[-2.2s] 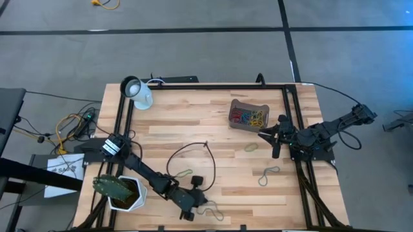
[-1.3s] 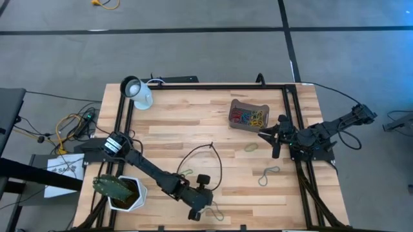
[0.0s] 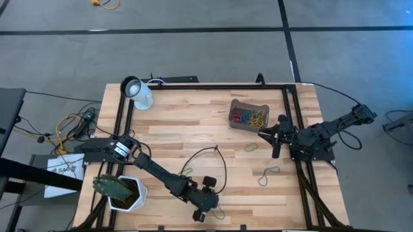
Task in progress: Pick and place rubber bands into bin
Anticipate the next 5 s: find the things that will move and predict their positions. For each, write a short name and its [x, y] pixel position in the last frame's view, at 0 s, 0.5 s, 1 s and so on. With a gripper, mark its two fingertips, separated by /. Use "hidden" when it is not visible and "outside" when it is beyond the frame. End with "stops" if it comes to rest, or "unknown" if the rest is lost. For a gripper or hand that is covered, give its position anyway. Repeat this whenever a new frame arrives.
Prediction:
long grey rubber band: [212, 210] hidden hidden hidden hidden [244, 119] stops
robot's left gripper: [216, 200]/[215, 204] [216, 201]/[215, 203] [228, 169]/[228, 169] [247, 118]/[247, 118] [249, 106]/[249, 106] [251, 107]/[251, 107] [248, 104]/[248, 104] [248, 103]/[248, 103] [249, 116]/[249, 116] [247, 120]/[247, 120] [248, 119]/[248, 121]
robot's right gripper: [258, 134]/[259, 130] [258, 134]/[259, 130] [258, 134]/[259, 130] [258, 131]/[259, 128] [260, 125]/[262, 121] [261, 123]/[263, 119] stops

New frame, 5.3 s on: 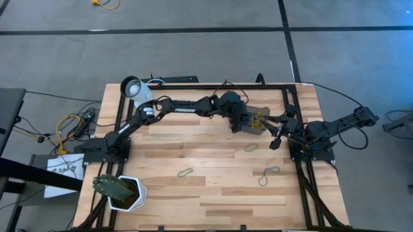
robot's left gripper: [249, 117]/[249, 120] [229, 90]/[229, 94] [175, 89]/[176, 92] [166, 112]/[166, 114] stops
robot's right gripper: [261, 120]/[263, 116] [263, 121]/[264, 118] [264, 136]/[265, 131] [259, 141]/[260, 138] [247, 156]/[248, 153] [266, 175]/[268, 172] [270, 172]/[272, 168] [268, 169]/[270, 166] [267, 168]/[268, 164] [264, 164]/[264, 164] [251, 152]/[251, 152]

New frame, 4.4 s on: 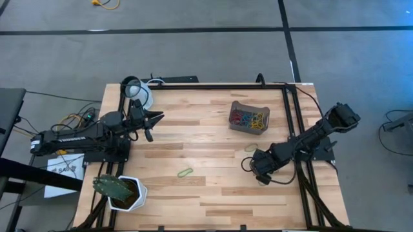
twisted grey rubber band: [268, 175] [267, 173] hidden hidden hidden hidden hidden hidden [246, 119] stops
robot's right gripper: [264, 165]/[264, 165] [252, 158]/[253, 158] [251, 119]/[251, 119] [255, 107]/[255, 107] [251, 119]/[251, 119] [248, 118]/[248, 117] [247, 123]/[248, 121] [244, 113]/[245, 111] [247, 154]/[247, 151] stops

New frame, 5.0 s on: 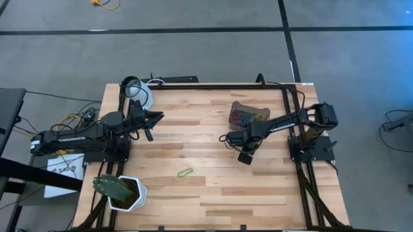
robot's right gripper: [248, 151]/[249, 149] [248, 152]/[249, 149] [249, 150]/[250, 147] [248, 150]/[249, 147] [248, 151]/[251, 149] [245, 152]/[248, 149] [245, 151]/[246, 149] [239, 153]/[239, 153] [252, 116]/[252, 116] [257, 114]/[257, 114] [258, 116]/[258, 116]

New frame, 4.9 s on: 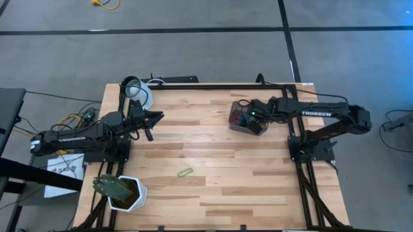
robot's left gripper: [163, 112]/[164, 114] [163, 112]/[164, 114] [164, 114]/[164, 116] [168, 134]/[168, 136] [181, 147]/[180, 149] [193, 167]/[192, 169] [192, 175]/[191, 177] [192, 173]/[191, 175] [192, 170]/[191, 172] [192, 171]/[192, 173] [196, 170]/[196, 171]
robot's right gripper: [259, 115]/[259, 115] [258, 118]/[258, 118] [255, 120]/[257, 119] [242, 116]/[243, 113] [236, 123]/[237, 120] [235, 137]/[236, 134] [237, 144]/[238, 141] [238, 144]/[239, 141] [243, 154]/[244, 151] [243, 166]/[244, 163] [244, 167]/[245, 164]

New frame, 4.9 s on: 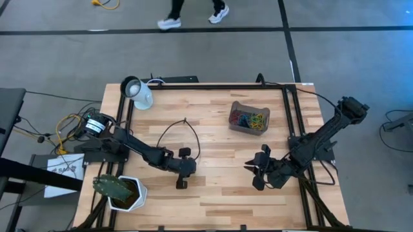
robot's left gripper: [195, 170]/[195, 172] [215, 151]/[215, 151] [238, 124]/[238, 124] [252, 116]/[252, 116] [250, 114]/[251, 116] [249, 109]/[251, 113] [204, 93]/[205, 98] [153, 106]/[154, 111] [146, 115]/[147, 121] [156, 124]/[156, 129] [160, 129]/[160, 135]
robot's right gripper: [244, 167]/[245, 164] [244, 165]/[245, 162] [244, 161]/[245, 159] [246, 164]/[247, 162] [247, 165]/[248, 163] [248, 163]/[249, 160] [264, 141]/[265, 138] [265, 146]/[265, 143] [270, 138]/[269, 134] [263, 138]/[263, 135] [259, 138]/[259, 135]

